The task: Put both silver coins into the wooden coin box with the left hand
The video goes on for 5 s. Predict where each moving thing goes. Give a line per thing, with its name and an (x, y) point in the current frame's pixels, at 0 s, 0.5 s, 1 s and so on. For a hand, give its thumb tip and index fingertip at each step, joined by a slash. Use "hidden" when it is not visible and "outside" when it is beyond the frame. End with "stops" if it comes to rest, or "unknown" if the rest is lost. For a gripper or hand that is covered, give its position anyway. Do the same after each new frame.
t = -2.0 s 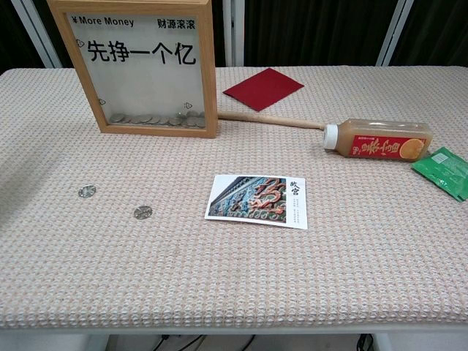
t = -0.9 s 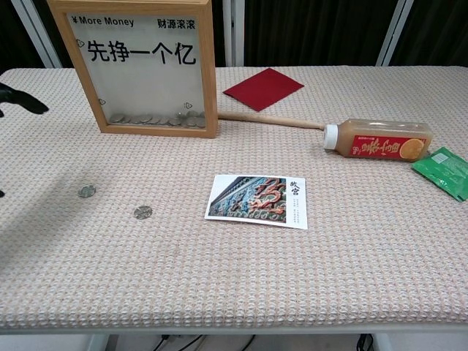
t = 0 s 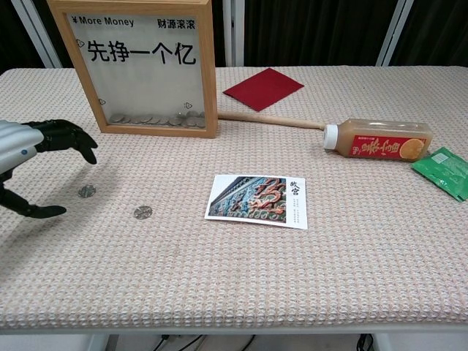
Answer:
silver coin: (87, 192) (87, 192) (87, 192) (87, 191) (87, 191) (87, 191) (86, 190) (87, 186) (76, 172) (32, 127) hidden
left robot hand: (64, 210)/(94, 162) (68, 215)/(92, 177) (72, 209)/(89, 183) (75, 205)/(91, 187) (78, 203)/(94, 188) (83, 199)/(95, 189) (88, 194)/(94, 186) (87, 188)/(92, 177) (76, 174)/(74, 169) (30, 129)/(27, 123) outside

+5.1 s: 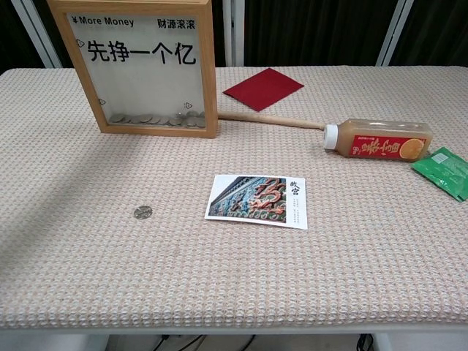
left robot hand: outside outside outside (121, 0)/(126, 0) (126, 1)/(129, 0) outside outside (39, 178)/(69, 117) (90, 218)/(117, 168) (119, 231)/(140, 194) (125, 226)/(141, 200)

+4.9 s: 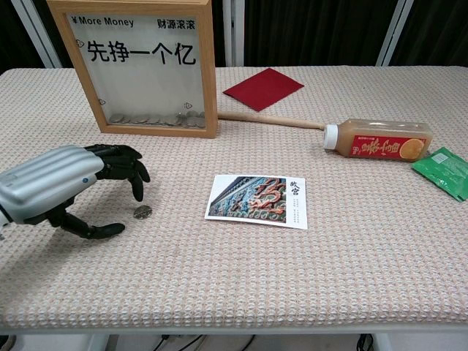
silver coin: (143, 212) (143, 212) (143, 212) (142, 213) (143, 213) (144, 211) (144, 210) (144, 206) (121, 172) (65, 97) hidden
left robot hand: (124, 227)/(140, 200) (133, 223)/(148, 203) (135, 222)/(148, 207) (132, 220)/(147, 209) (134, 218)/(148, 209) (140, 216)/(151, 206) (145, 214)/(149, 202) (145, 209)/(146, 201) (123, 175)/(123, 169) (68, 101)/(67, 94) outside

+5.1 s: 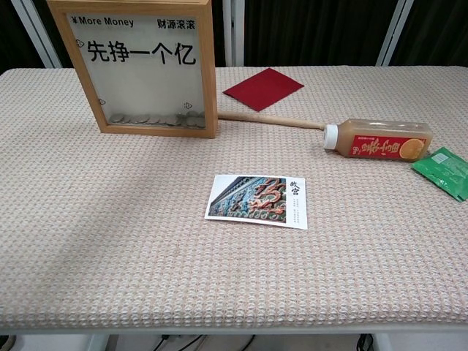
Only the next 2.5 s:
silver coin: hidden hidden hidden (135, 1) (132, 1) (149, 119)

